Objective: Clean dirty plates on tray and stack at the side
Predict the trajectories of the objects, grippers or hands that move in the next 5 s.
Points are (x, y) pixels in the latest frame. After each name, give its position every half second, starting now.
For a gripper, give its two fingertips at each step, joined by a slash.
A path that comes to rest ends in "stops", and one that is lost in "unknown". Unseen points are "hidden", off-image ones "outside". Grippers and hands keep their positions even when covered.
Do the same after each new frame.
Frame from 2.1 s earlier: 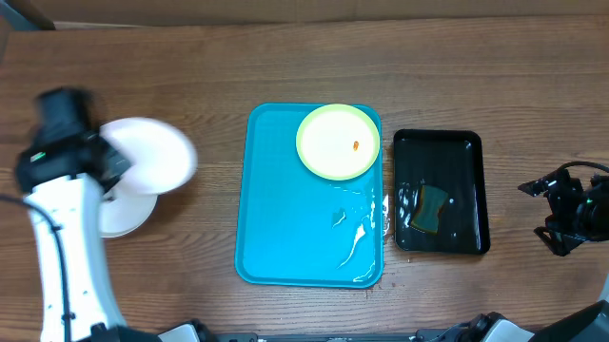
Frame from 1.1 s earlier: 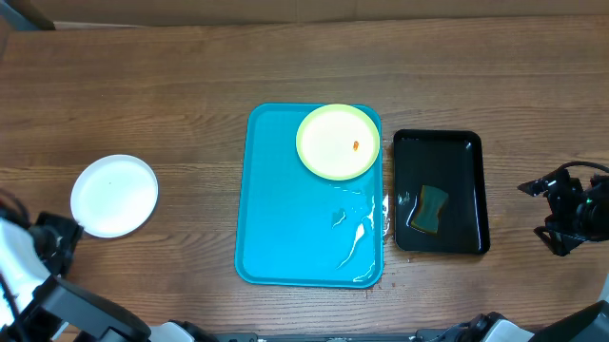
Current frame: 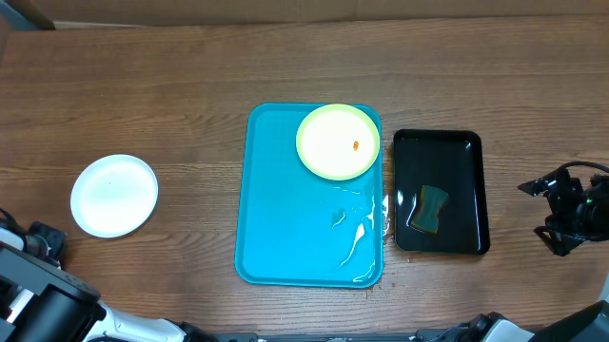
pale pink plate: (23, 283) (43, 266) (71, 215) (101, 200) (107, 197) stops
yellow plate: (338, 142) (338, 142) (338, 142) (338, 142) (338, 142) (339, 147) (340, 159) (323, 194) stops
robot's left gripper: (53, 259)/(58, 252) (67, 242)/(68, 242) (117, 159)/(117, 159) (139, 174)/(145, 172) (175, 132)/(194, 127) (289, 139)/(307, 140) (303, 165)/(303, 165) (282, 198)/(282, 198) stops
robot's right gripper: (514, 192)/(535, 230) (514, 192)/(536, 229) (514, 192)/(535, 230) (514, 192)/(535, 230) (513, 193)/(534, 229) (465, 194)/(495, 216) (436, 199)/(470, 213) (424, 196)/(450, 201) (434, 214)/(434, 214) (430, 196)/(456, 203) (433, 225)/(434, 225)

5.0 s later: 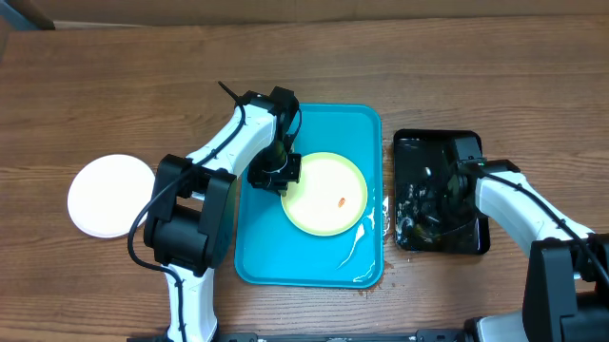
yellow plate: (324, 194) (324, 194) (324, 194) (324, 194) (325, 193) (328, 191) (330, 189) (331, 187) (334, 187) (339, 188) (332, 188)
green and yellow sponge: (430, 219) (444, 211) (444, 211) (437, 216) (433, 217) (433, 206) (378, 180) (345, 186) (354, 200) (373, 198) (415, 181)
robot's left gripper: (284, 194)/(284, 194) (284, 194)/(284, 194) (284, 194)/(284, 194) (284, 194)/(284, 194) (284, 193)/(285, 193) (288, 190)/(289, 190) (290, 187)/(290, 187) (290, 188)/(290, 188) (293, 189)/(294, 189) (297, 189)/(297, 189) (290, 188)/(290, 188)
robot's right gripper: (433, 225)/(434, 225) (432, 203)/(464, 211) (442, 206)/(451, 209) (425, 211)/(449, 216) (429, 221)/(435, 223) (438, 203)/(438, 203) (381, 177)/(381, 177) (331, 202)/(331, 202) (372, 201)/(372, 201) (389, 200)/(389, 200) (426, 178)/(426, 178)

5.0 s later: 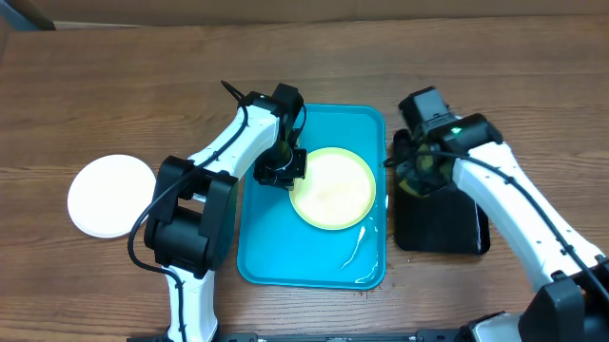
yellow plate: (332, 188) (330, 189) (321, 180) (307, 168) (302, 172) (302, 179) (297, 186) (282, 170) (334, 156) (398, 152) (426, 143)
green and yellow sponge: (415, 181) (427, 210) (431, 205) stops
robot's left gripper: (290, 188)/(290, 188) (289, 189)/(289, 189) (286, 178)/(287, 178) (273, 162)/(273, 162) (252, 173)/(269, 172) (263, 180)/(266, 180) (258, 185)/(258, 185) (231, 172)/(231, 172) (298, 134)/(298, 134) (365, 141)/(366, 141) (391, 125)/(391, 125)
robot's right gripper: (426, 178)/(426, 178) (431, 204)/(444, 207) (424, 171)/(456, 176) (428, 170)/(467, 175) (428, 173)/(468, 178) (428, 174)/(468, 179) (428, 174)/(468, 179) (428, 174)/(468, 179) (438, 173)/(488, 186) (473, 170)/(513, 195) (471, 169)/(511, 195)

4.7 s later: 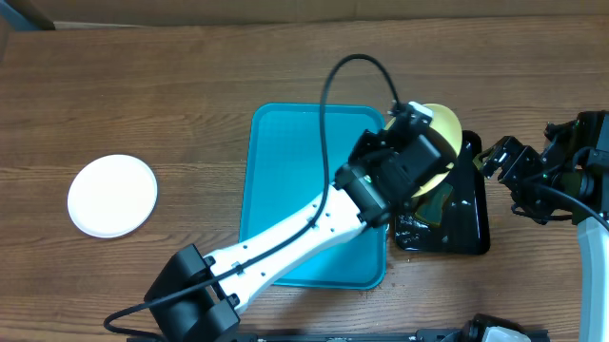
yellow plate: (423, 150) (427, 139) (429, 137) (430, 136) (415, 137) (288, 146) (112, 173) (101, 199) (111, 197) stops
robot's left gripper: (381, 133)/(381, 133) (394, 118)/(394, 118) (404, 114)/(404, 114) (413, 109)/(413, 110) (407, 115)/(407, 116) (230, 131)/(230, 131) (58, 201)/(58, 201) (70, 228)/(71, 227) (61, 196)/(80, 169) (193, 146)/(228, 145) (205, 156)/(254, 161)
robot's right gripper: (471, 169)/(511, 195) (471, 169)/(511, 195) (471, 169)/(511, 195) (471, 170)/(510, 195) (470, 172)/(510, 197) (470, 173)/(510, 198) (470, 172)/(510, 198) (470, 172)/(510, 197) (470, 172)/(510, 197) (435, 189)/(478, 199) (429, 187)/(476, 198)

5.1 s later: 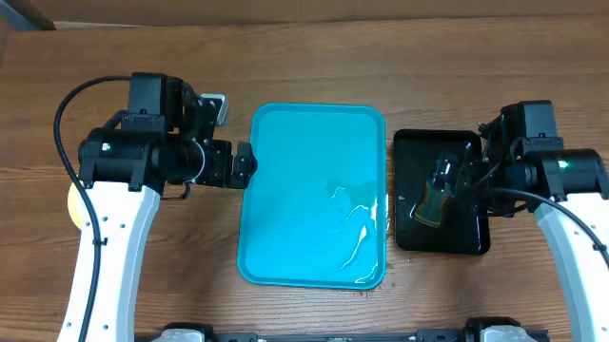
robot's left gripper: (207, 161)/(255, 166) (190, 192)/(244, 202) (189, 181)/(244, 191) (196, 176)/(248, 183) (204, 172)/(253, 177) (211, 173)/(258, 174) (214, 175)/(260, 175) (215, 170)/(264, 176) (168, 156)/(233, 176) (179, 185)/(237, 200) (188, 186)/(242, 199)
robot's right gripper: (427, 187)/(473, 197) (431, 219)/(480, 206) (438, 241)/(488, 223) (458, 191)/(522, 169) (436, 202)/(490, 186) (431, 198)/(484, 183) (428, 203)/(479, 189) stops

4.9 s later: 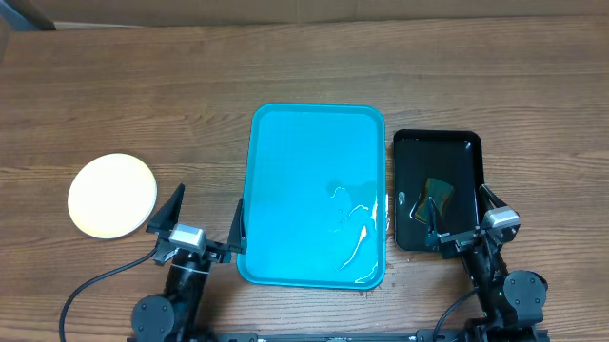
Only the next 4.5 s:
robot's left gripper: (185, 185)/(240, 199) (197, 193)/(247, 205) stops

